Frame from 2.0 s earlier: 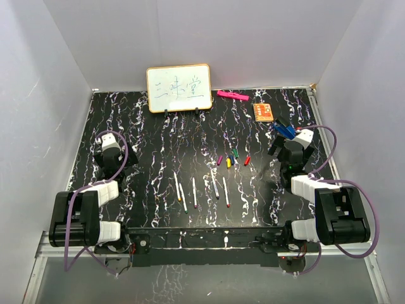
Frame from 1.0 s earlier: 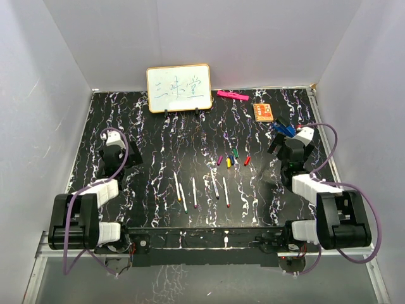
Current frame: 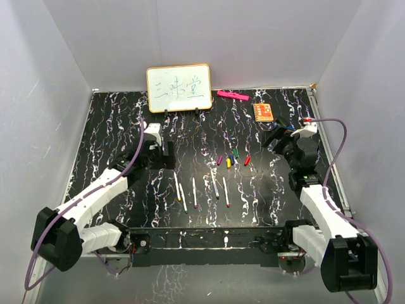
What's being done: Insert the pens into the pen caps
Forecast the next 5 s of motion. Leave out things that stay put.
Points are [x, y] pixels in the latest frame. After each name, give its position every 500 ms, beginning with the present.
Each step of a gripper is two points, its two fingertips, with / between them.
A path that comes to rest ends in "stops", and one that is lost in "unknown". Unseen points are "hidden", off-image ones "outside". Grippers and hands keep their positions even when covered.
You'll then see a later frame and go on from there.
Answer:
robot's left gripper: [153, 158]/[175, 159] [150, 176]/[172, 176] [157, 184]/[172, 183] [161, 188]/[178, 187] [162, 190]/[177, 189] [166, 191]/[178, 190] [168, 190]/[176, 190] [168, 190]/[175, 190] [170, 190]/[175, 190] stops
robot's right gripper: [262, 131]/[281, 136] [264, 130]/[276, 143] [265, 132]/[282, 143] [246, 145]/[268, 150] [246, 146]/[269, 152] [247, 146]/[269, 151] [246, 146]/[269, 151] [248, 144]/[271, 150] [248, 146]/[271, 151] [248, 145]/[271, 150] [245, 150]/[262, 153]

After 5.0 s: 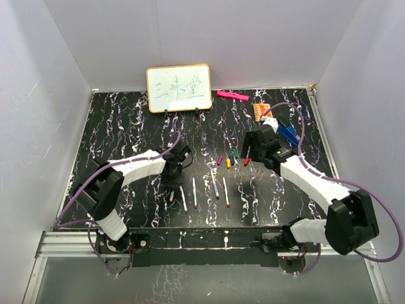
white pen with yellow end: [175, 188] [175, 188] [175, 188] [175, 188] [175, 188] [175, 188] [175, 188] [174, 188] [173, 188] [178, 181] [192, 170]
robot's left gripper: [172, 191]/[173, 191] [172, 191]/[173, 191] [172, 191]/[174, 191] [172, 191]/[174, 191] [172, 191]/[173, 191] [172, 191]/[173, 191] [172, 191]/[173, 191] [172, 191]/[173, 191] [171, 190]/[172, 190] [169, 178]/[171, 178] [186, 168]/[187, 168]
robot's right gripper: [244, 152]/[260, 155] [232, 162]/[246, 162] [227, 170]/[236, 169] [225, 170]/[233, 169] [224, 168]/[232, 167] [223, 162]/[231, 162] [224, 162]/[228, 161] [225, 162]/[227, 162] [227, 158]/[229, 157] [224, 140]/[227, 140] [222, 138]/[224, 137]

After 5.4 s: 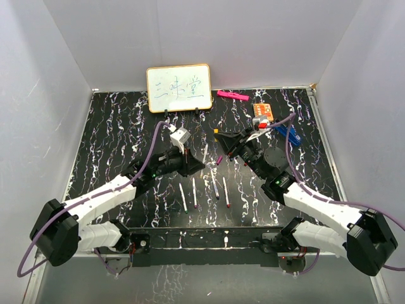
yellow pen cap: [216, 135] [214, 132] [213, 133] [213, 134] [213, 133] [213, 134] [213, 135] [212, 139] stops
robot's left gripper: [204, 165]/[205, 165] [209, 162]/[210, 162] [211, 162]/[212, 163] [211, 162]/[212, 163] [212, 163]/[212, 163] [212, 163]/[212, 164] [211, 163]/[212, 164] [211, 162]/[212, 163] [211, 160]/[212, 161] stops
robot's right gripper: [216, 133]/[218, 132] [214, 129]/[216, 128] [213, 130]/[214, 129] [213, 131]/[214, 130] [213, 131]/[214, 130] [212, 131]/[214, 130] [212, 133]/[214, 132] [212, 137]/[214, 136] [210, 138]/[211, 137] stops

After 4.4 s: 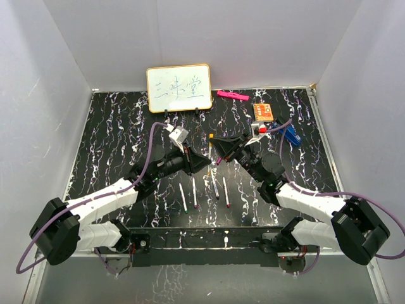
white pen with yellow end: [209, 157] [209, 157] [207, 156] [202, 150] [186, 143] [175, 146] [172, 147] stops
yellow pen cap: [211, 140] [210, 141] [208, 140] [203, 135] [186, 128] hidden hidden hidden hidden [173, 137] [173, 137]
robot's left gripper: [210, 158]/[211, 159] [209, 157]/[210, 158] [208, 158]/[209, 158] [202, 153]/[203, 153] [186, 147]/[187, 147] [174, 149]/[175, 149] [171, 151]/[173, 151] [167, 150]/[174, 150] [164, 157]/[172, 156] [172, 187]/[182, 187] [178, 198]/[188, 199]
robot's right gripper: [210, 139]/[212, 138] [209, 140]/[210, 139] [208, 141]/[209, 141] [205, 135]/[213, 133] [212, 129]/[233, 127] [213, 135]/[236, 134] [212, 138]/[235, 137] [212, 139]/[235, 137] [214, 140]/[237, 139] stops

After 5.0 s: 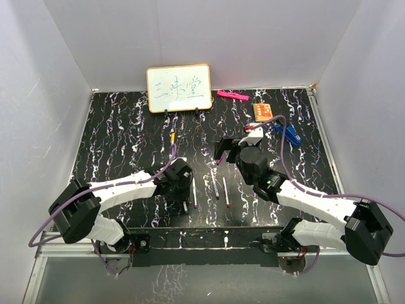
white pen with green end: [184, 198] [184, 198] [180, 198] [176, 199] [176, 200] [177, 200] [176, 200] [177, 197] [183, 186] [190, 178] [194, 175]
robot's left gripper: [178, 199]/[188, 199] [177, 198]/[186, 199] [174, 197]/[179, 198] [173, 199]/[178, 200] [172, 201]/[178, 202] [174, 202]/[176, 203] [174, 202]/[176, 202] [173, 198]/[175, 199] [180, 186]/[182, 186] [190, 180]/[191, 180] [193, 177]/[194, 178]
robot's right gripper: [215, 142]/[238, 142] [216, 143]/[238, 142] [217, 143]/[239, 142] [217, 142]/[239, 142] [216, 143]/[238, 143] [217, 144]/[239, 144] [221, 144]/[243, 146] [236, 140]/[247, 142] [235, 141]/[244, 142] [237, 151]/[242, 151] [235, 152]/[240, 152]

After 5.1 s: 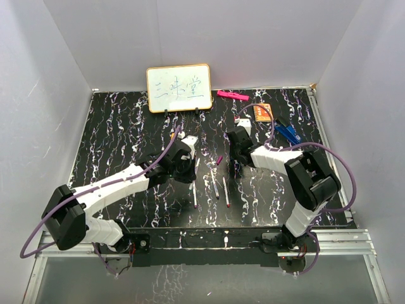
white pen with green end: [194, 175] [194, 174] [194, 174] [196, 174] [207, 169] [217, 165] [219, 165] [219, 164] [219, 162] [218, 162] [215, 160]
robot's left gripper: [194, 176]/[195, 177] [194, 176]/[195, 176] [194, 176]/[195, 177] [196, 176]/[197, 176] [207, 171]/[209, 172] [218, 168]/[219, 168] [220, 167]/[221, 168] [220, 165]/[221, 166] [220, 165]/[221, 166] [219, 165]/[220, 165] [215, 161]/[216, 162]
robot's right gripper: [234, 152]/[240, 152] [233, 153]/[238, 153] [235, 151]/[236, 151] [233, 151]/[234, 151] [223, 137]/[224, 136] [223, 135]/[224, 135] [223, 132]/[224, 132] [221, 134]/[222, 134] [220, 135]/[221, 135] [219, 137]/[220, 137] [218, 138]/[218, 138]

